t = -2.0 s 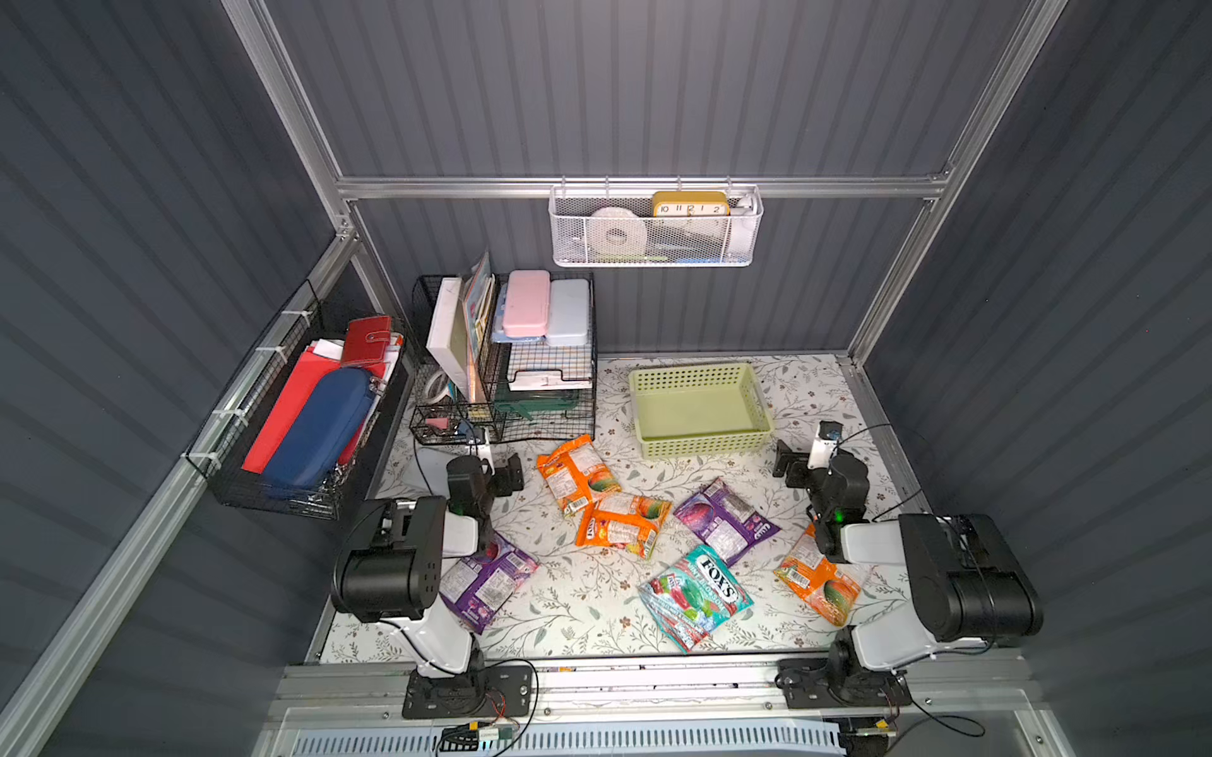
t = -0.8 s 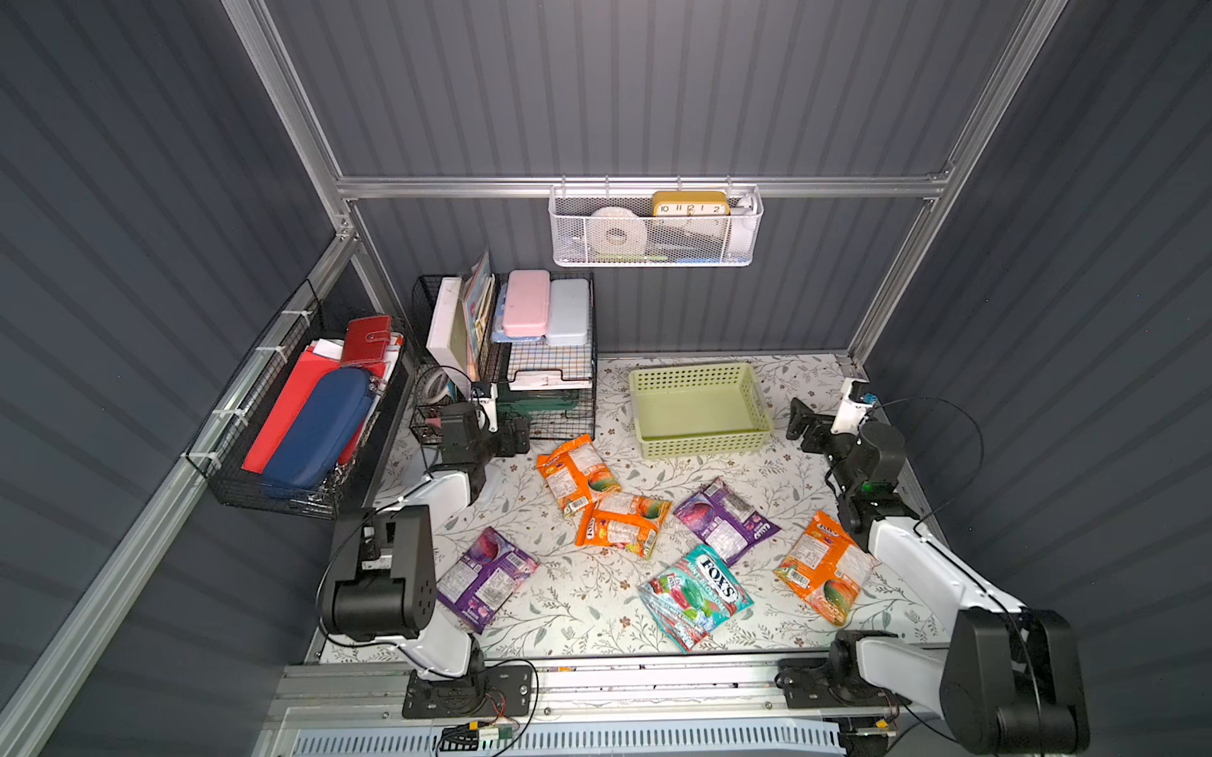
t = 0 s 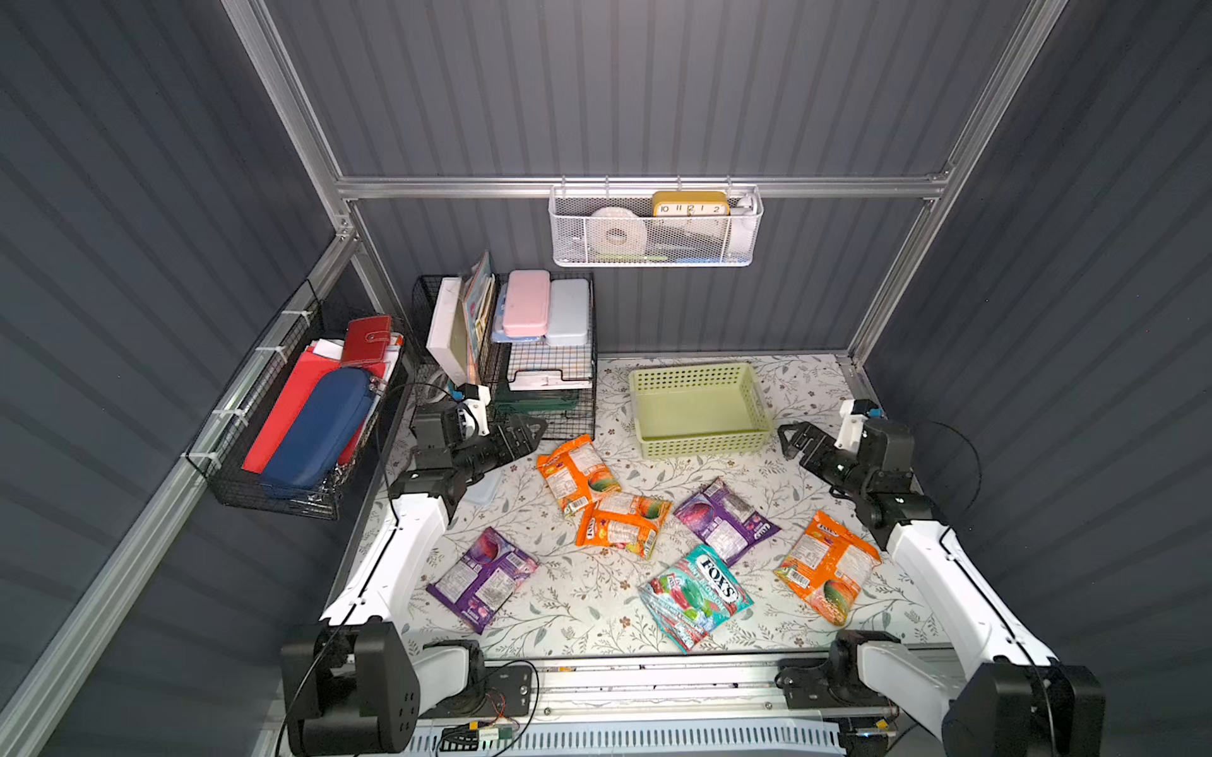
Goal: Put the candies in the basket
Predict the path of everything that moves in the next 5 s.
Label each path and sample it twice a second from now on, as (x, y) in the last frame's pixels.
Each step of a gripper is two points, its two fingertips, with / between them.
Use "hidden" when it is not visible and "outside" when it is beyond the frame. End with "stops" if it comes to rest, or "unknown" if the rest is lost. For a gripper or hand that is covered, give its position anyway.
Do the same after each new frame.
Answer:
purple candy bag: (725, 520) (725, 520) (725, 520) (725, 520) (734, 515) (742, 509) (735, 447) (686, 388) (663, 382) (661, 396) (661, 407)
robot's left gripper: (512, 441)/(545, 425) (564, 483)/(595, 474) (595, 496)/(629, 499) (589, 491)/(625, 496) (581, 488)/(619, 493) (581, 489)/(618, 495) (590, 489)/(625, 499) (585, 486)/(623, 497) (578, 481)/(618, 492) stops
robot's right gripper: (781, 429)/(813, 450) (754, 490)/(783, 509) (769, 517)/(786, 531) (752, 529)/(763, 544) (756, 533)/(757, 534) (768, 498)/(768, 499) (753, 425)/(753, 425) (699, 368)/(699, 368) (674, 360)/(674, 360) (673, 375)/(674, 377) (673, 392)/(678, 403)

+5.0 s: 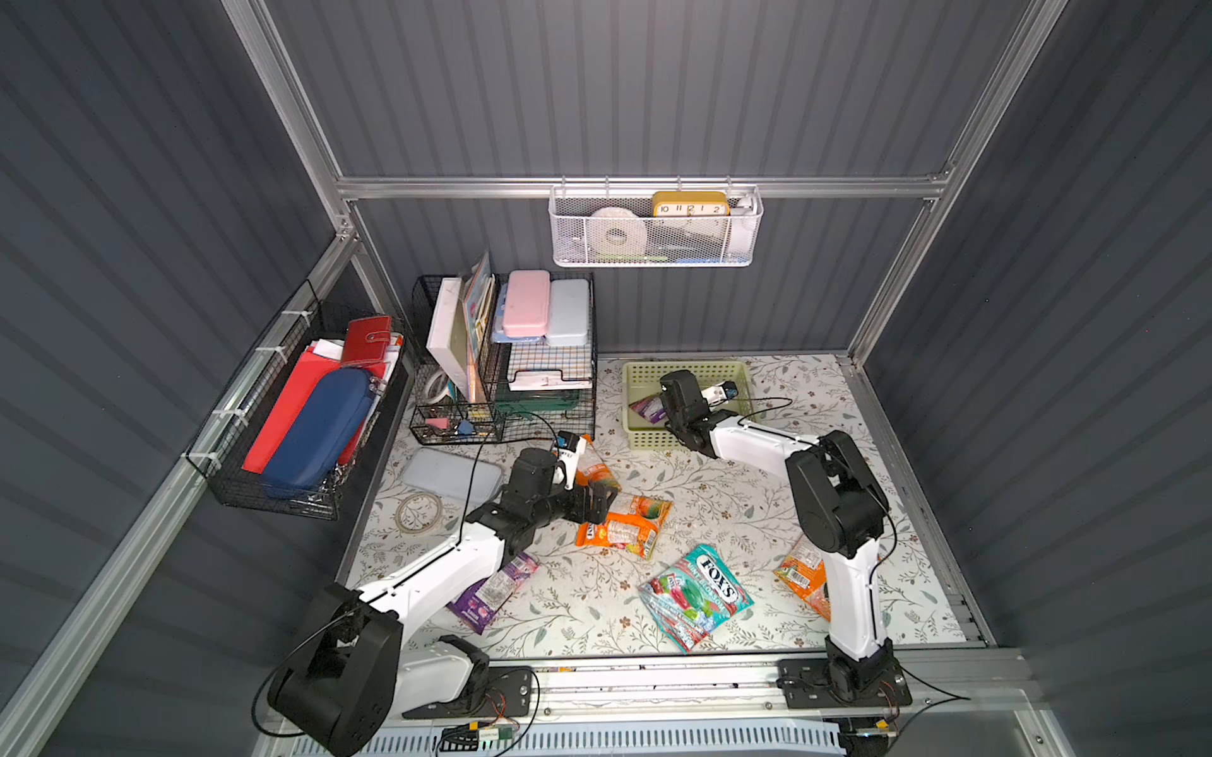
orange candy bag: (828, 566) (828, 566) (828, 566) (828, 566) (828, 566) (828, 566) (784, 552) (738, 537) stops
robot's left gripper: (575, 481)/(615, 492) (573, 480)/(613, 490) (569, 487)/(610, 494) (580, 491)/(619, 500) (580, 491)/(619, 501) (575, 488)/(615, 496) (576, 490)/(616, 499) (608, 500)/(633, 506) (687, 519)/(699, 523) (705, 521)/(714, 524) (704, 519)/(714, 523)
robot's right gripper: (673, 392)/(678, 403) (677, 389)/(690, 411) (688, 401)/(714, 418) (732, 507)/(764, 524) (820, 553)/(854, 586) (824, 541)/(856, 582) (797, 520)/(825, 557) (735, 512)/(762, 538) (767, 502)/(790, 519) (748, 497)/(766, 510) (747, 492)/(764, 505)

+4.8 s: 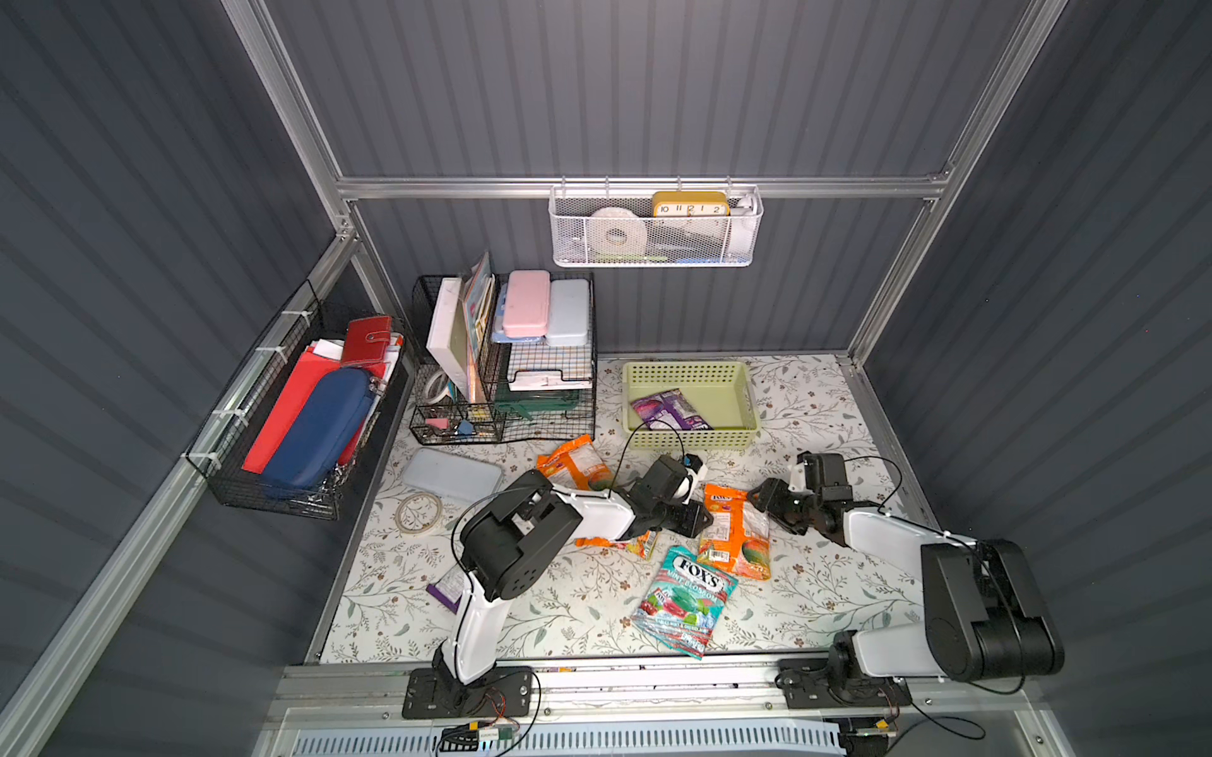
orange candy bag: (735, 532) (732, 533) (728, 534) (725, 536) (725, 535) (726, 531) (728, 500) (723, 431) (694, 376) (664, 385) (660, 395)
robot's left gripper: (705, 520)/(714, 523) (703, 518)/(714, 522) (700, 516)/(713, 521) (698, 515)/(711, 520) (698, 515)/(711, 520) (698, 516)/(711, 520) (683, 508)/(710, 519) (635, 461)/(682, 480) (591, 489)/(636, 510) stops
robot's right gripper: (748, 496)/(765, 509) (743, 490)/(760, 501) (741, 511)/(761, 524) (774, 491)/(817, 516) (751, 507)/(780, 524) (752, 512)/(753, 512) (749, 483)/(749, 483) (745, 405)/(746, 405) (711, 350)/(711, 350) (679, 361)/(679, 361) (666, 370)/(679, 373)

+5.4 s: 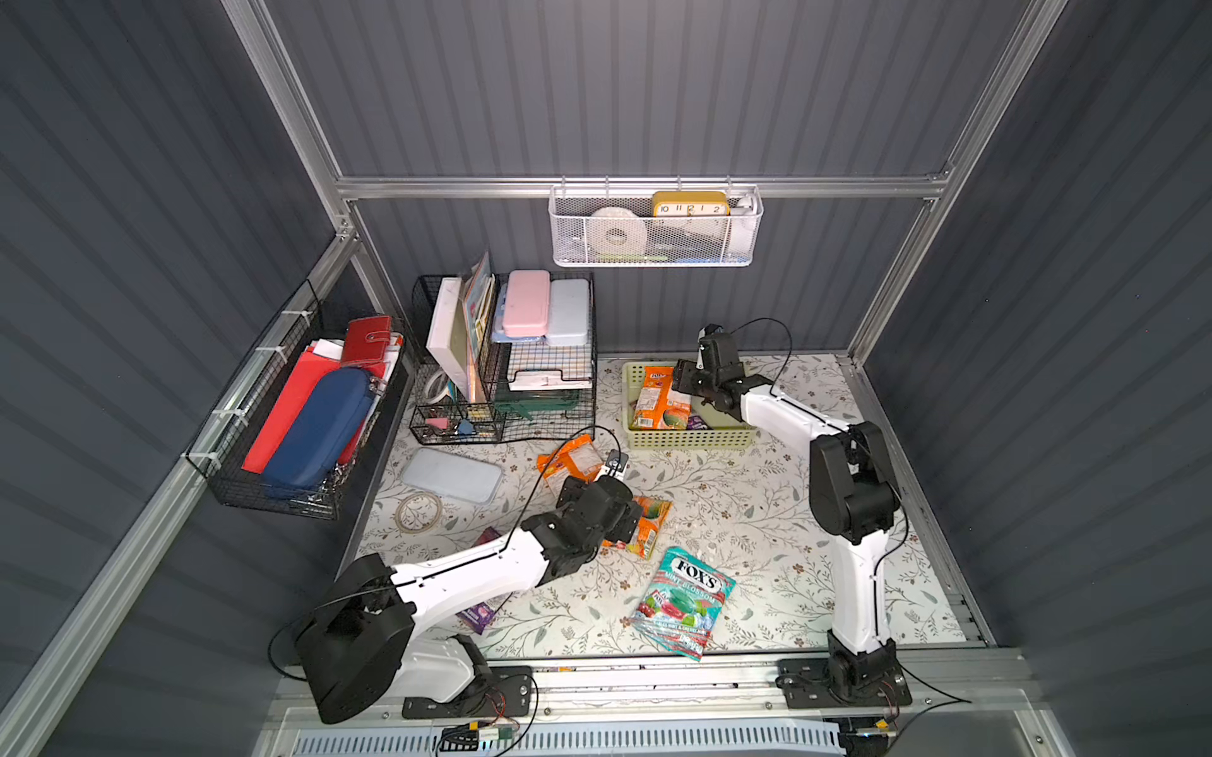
orange candy bag: (623, 524) (623, 524) (623, 524) (623, 524) (622, 525) (625, 524) (661, 490) (696, 425) (704, 377) (701, 357) (702, 378)
robot's left gripper: (585, 482)/(631, 502) (567, 481)/(615, 494) (604, 501)/(628, 507) (602, 507)/(615, 508) (603, 511)/(614, 511) (597, 511)/(618, 512) (587, 476)/(634, 485) (580, 491)/(626, 505) stops
robot's right gripper: (672, 372)/(697, 377) (668, 403)/(698, 404) (659, 488)/(675, 489) (660, 501)/(677, 506) (653, 498)/(659, 501) (653, 495)/(653, 495) (678, 454)/(678, 454) (716, 379)/(716, 379) (734, 352)/(734, 352) (724, 329)/(724, 329) (739, 373)/(739, 373)

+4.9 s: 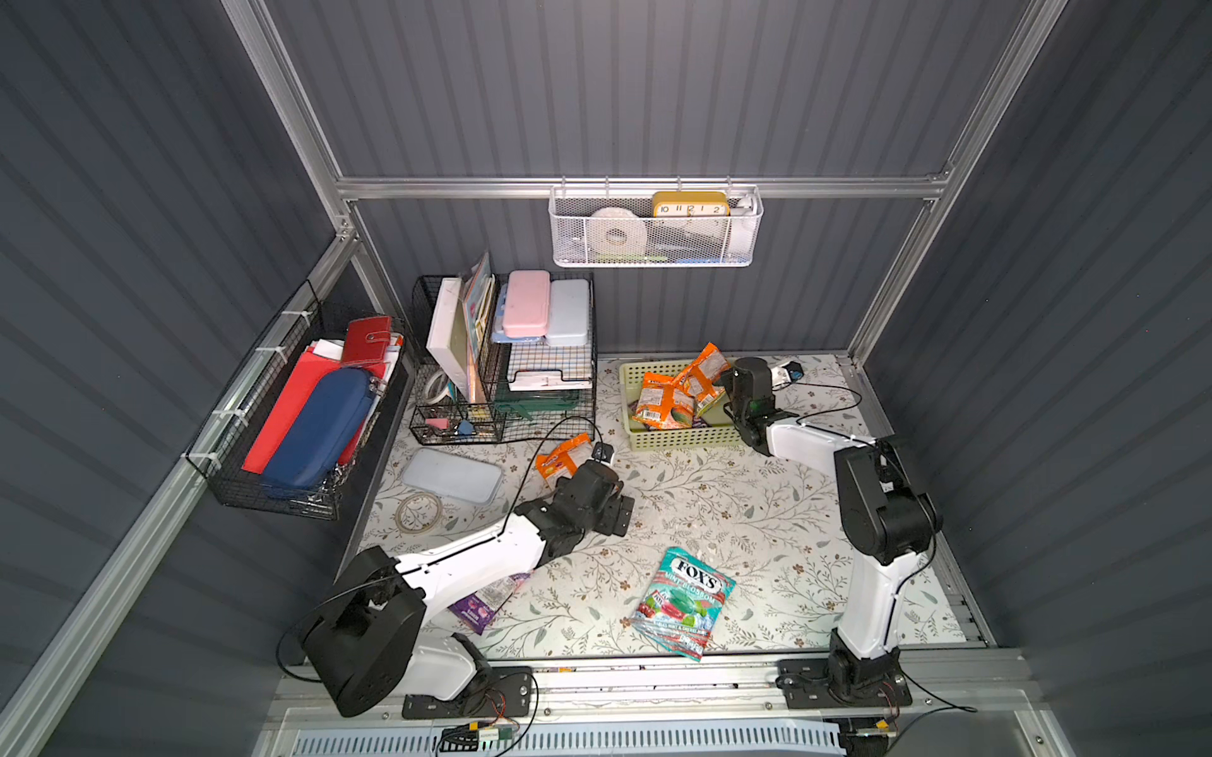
robot's left gripper: (581, 488)/(626, 502) (579, 488)/(624, 502) (576, 487)/(622, 501) (573, 486)/(619, 499) (594, 499)/(629, 510) (629, 544)/(649, 552) (638, 563)/(657, 571) (637, 563)/(652, 569) (634, 553)/(647, 557) stops
robot's right gripper: (737, 370)/(737, 370) (736, 385)/(737, 387) (734, 389)/(741, 402) (737, 377)/(756, 397) (708, 463)/(731, 471) (721, 545)/(744, 554) (719, 579)/(741, 593) (687, 558)/(703, 572) (684, 555)/(701, 569) (683, 552)/(699, 566) (706, 539)/(719, 555)

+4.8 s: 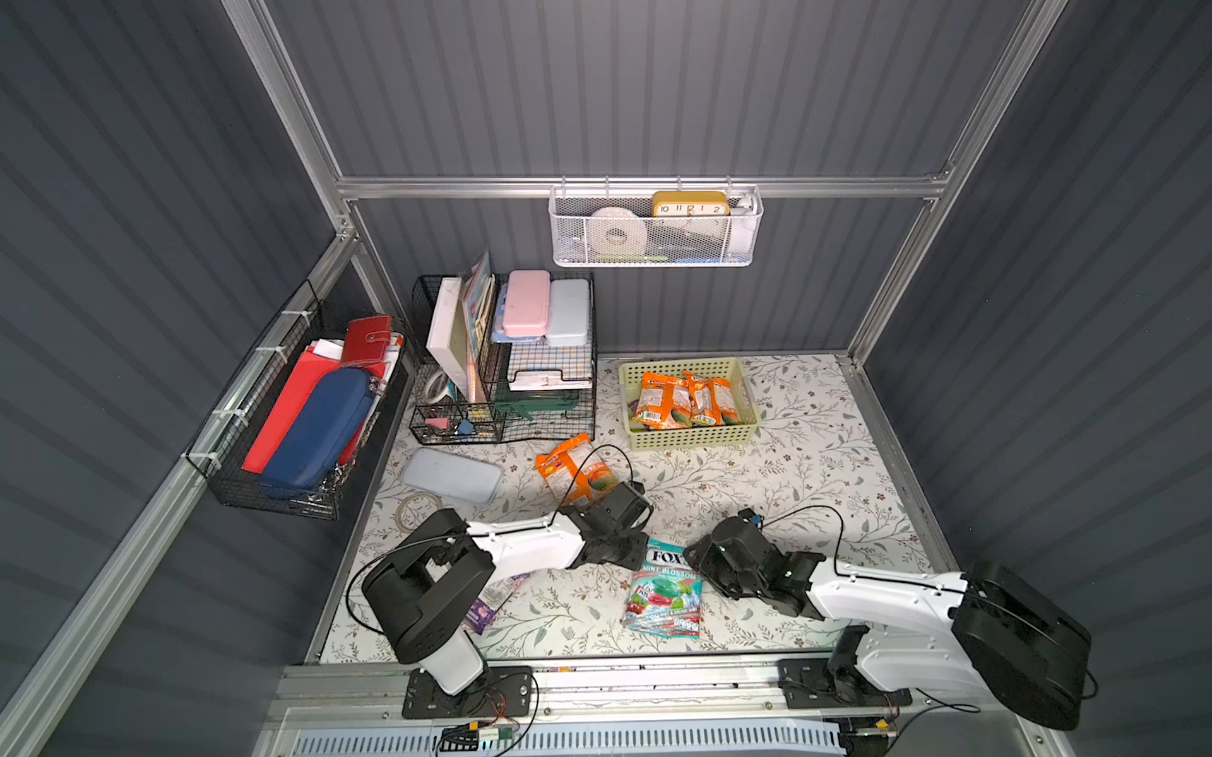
teal Fox's candy bag: (667, 587) (669, 589) (664, 590) (662, 586) (668, 546) (700, 443) (707, 383) (709, 383) (710, 388) stops
robot's left gripper: (629, 548)/(644, 553) (630, 549)/(646, 554) (629, 552)/(647, 557) (629, 553)/(647, 558) (613, 528)/(643, 536) (573, 486)/(622, 502) (574, 495)/(620, 513) (572, 496)/(618, 513) (542, 491)/(586, 494) (532, 500)/(568, 495) (528, 502)/(562, 491)
robot's right gripper: (686, 552)/(702, 566) (713, 537)/(726, 554) (686, 542)/(706, 562) (686, 574)/(687, 575) (682, 528)/(684, 529) (714, 423)/(716, 423) (717, 358)/(719, 358) (724, 368)/(734, 369) (730, 372)/(760, 374) (674, 372)/(702, 371) (677, 388)/(701, 386)

